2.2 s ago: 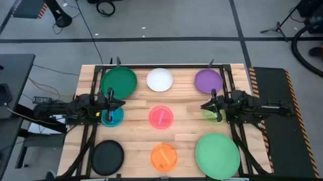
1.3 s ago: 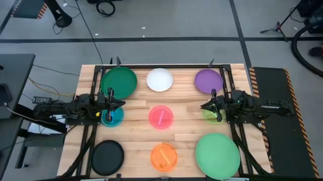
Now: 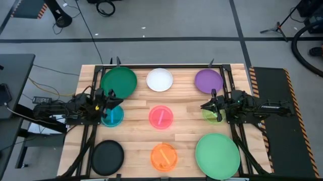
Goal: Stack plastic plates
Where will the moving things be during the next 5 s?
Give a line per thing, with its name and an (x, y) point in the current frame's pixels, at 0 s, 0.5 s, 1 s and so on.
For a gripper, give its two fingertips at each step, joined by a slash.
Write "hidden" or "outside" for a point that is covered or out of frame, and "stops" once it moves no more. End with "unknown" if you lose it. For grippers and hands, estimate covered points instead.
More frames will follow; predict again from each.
robot's left gripper: (123, 100)/(123, 101) (107, 91)/(106, 91) (137, 100)/(137, 101) (143, 110)/(145, 110) (140, 118)/(144, 119) (139, 118)/(145, 117) (119, 121)/(125, 121) (111, 116)/(116, 116) (111, 116)/(114, 115) (121, 118)/(121, 118) (141, 113)/(147, 113)

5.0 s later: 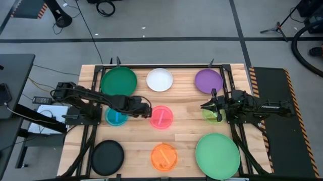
translucent pink plate: (161, 117) (159, 116) (159, 115) (160, 116) (157, 117) (142, 115) (123, 111) (117, 112) (116, 112) (114, 113) (118, 115)
robot's left gripper: (141, 113)/(147, 113) (148, 116)/(155, 116) (146, 117)/(153, 116) (147, 117)/(152, 117) (149, 117)/(149, 117) (132, 110)/(132, 110) (110, 105)/(110, 105) (106, 106)/(106, 106) (106, 109)/(106, 109) (107, 106)/(107, 106) (111, 104)/(112, 105)
robot's right gripper: (201, 107)/(201, 106) (201, 107)/(201, 106) (201, 107)/(201, 106) (201, 107)/(201, 106) (201, 107)/(201, 105) (201, 106)/(201, 104) (206, 90)/(206, 89) (207, 88)/(207, 87) (200, 91)/(200, 90) (195, 93)/(195, 92) (195, 95)/(195, 94)

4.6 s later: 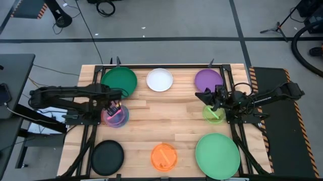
translucent lime plate: (213, 113) (213, 113) (213, 113) (213, 113) (213, 113) (213, 113) (213, 113) (213, 113) (200, 115) (176, 125) (164, 146)
robot's left gripper: (107, 106)/(107, 107) (111, 104)/(113, 106) (124, 101)/(129, 103) (154, 93)/(154, 98) (134, 108)/(130, 115) (127, 107)/(122, 115) (127, 107)/(122, 115) (127, 107)/(122, 115) (114, 104)/(109, 111) (114, 105)/(109, 112) (129, 112)/(127, 118)
robot's right gripper: (195, 94)/(195, 93) (193, 96)/(193, 95) (193, 110)/(194, 108) (202, 118)/(204, 117) (203, 123)/(205, 122) (201, 120)/(207, 118) (204, 120)/(209, 117) (205, 122)/(207, 121) (200, 120)/(200, 120) (184, 138)/(184, 137) (173, 148)/(173, 148)

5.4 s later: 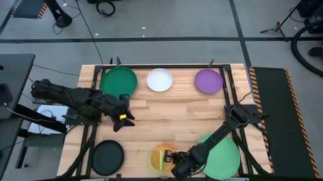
translucent lime plate: (161, 159) (163, 156) (162, 157) (162, 156) (162, 156) (162, 156) (162, 156) (162, 156) (162, 156) (160, 157) (147, 145)
translucent orange plate: (164, 157) (163, 157) (162, 156) (162, 156) (162, 156) (162, 156) (162, 156) (162, 156) (162, 156) (160, 157) (147, 145)
robot's left gripper: (135, 120)/(135, 126) (142, 126)/(141, 133) (150, 126)/(151, 133) (149, 139)/(153, 144) (150, 145)/(153, 150) (150, 148)/(152, 154) (152, 146)/(155, 151) (154, 142)/(158, 148) (154, 145)/(158, 149) (154, 150)/(155, 151) (144, 135)/(144, 135)
robot's right gripper: (173, 159)/(173, 158) (177, 158)/(177, 158) (178, 157)/(174, 154) (181, 160)/(180, 153) (182, 160)/(180, 154) (182, 160)/(181, 153) (183, 160)/(181, 153) (183, 160)/(181, 153) (183, 160)/(181, 153) (181, 157)/(179, 150) (180, 154)/(179, 147)

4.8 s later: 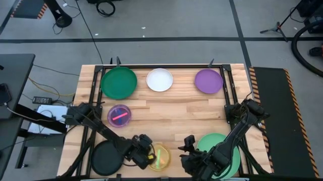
translucent lime plate: (158, 157) (131, 126) (119, 114) (117, 114) (118, 115) (120, 119) stops
translucent orange plate: (158, 157) (131, 126) (119, 114) (117, 114) (118, 116) (120, 119) stops
robot's left gripper: (151, 147)/(151, 148) (125, 117)/(126, 118) (111, 107)/(112, 107) (109, 106)/(110, 107) (111, 109)/(112, 109) (112, 109)/(115, 113) (130, 110)/(132, 114) (136, 111)/(137, 116) (136, 101)/(138, 105) (129, 106)/(131, 113) (126, 120)/(126, 129)
robot's right gripper: (180, 155)/(179, 148) (180, 154)/(179, 147) (181, 155)/(179, 148) (180, 154)/(178, 147) (177, 153)/(175, 146) (177, 156)/(177, 149) (185, 149)/(189, 146) (194, 155)/(199, 154) (193, 152)/(199, 151) (191, 150)/(197, 150) (195, 154)/(200, 154)

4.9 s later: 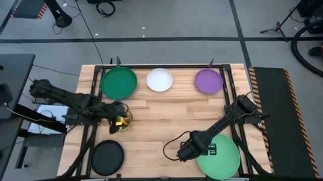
large mint green plate: (218, 156) (218, 156) (208, 142) (187, 114) (177, 99) (179, 98) (181, 102) (180, 104) (166, 98) (136, 85) (118, 81)
robot's left gripper: (127, 118)/(127, 126) (124, 121)/(122, 129) (125, 116)/(123, 124) (138, 105)/(137, 114) (152, 92)/(152, 102) (164, 89)/(164, 101) (168, 104)/(167, 115) (169, 109)/(169, 114) (165, 111)/(165, 111) (138, 93)/(138, 94) (125, 91)/(125, 91)
robot's right gripper: (196, 153)/(202, 153) (196, 153)/(200, 154) (197, 150)/(197, 150) (188, 129)/(188, 129) (190, 106)/(190, 105) (200, 104)/(200, 104) (202, 109)/(202, 109) (203, 109)/(202, 109) (198, 104)/(195, 101) (196, 98)/(191, 91) (194, 94)/(191, 86)

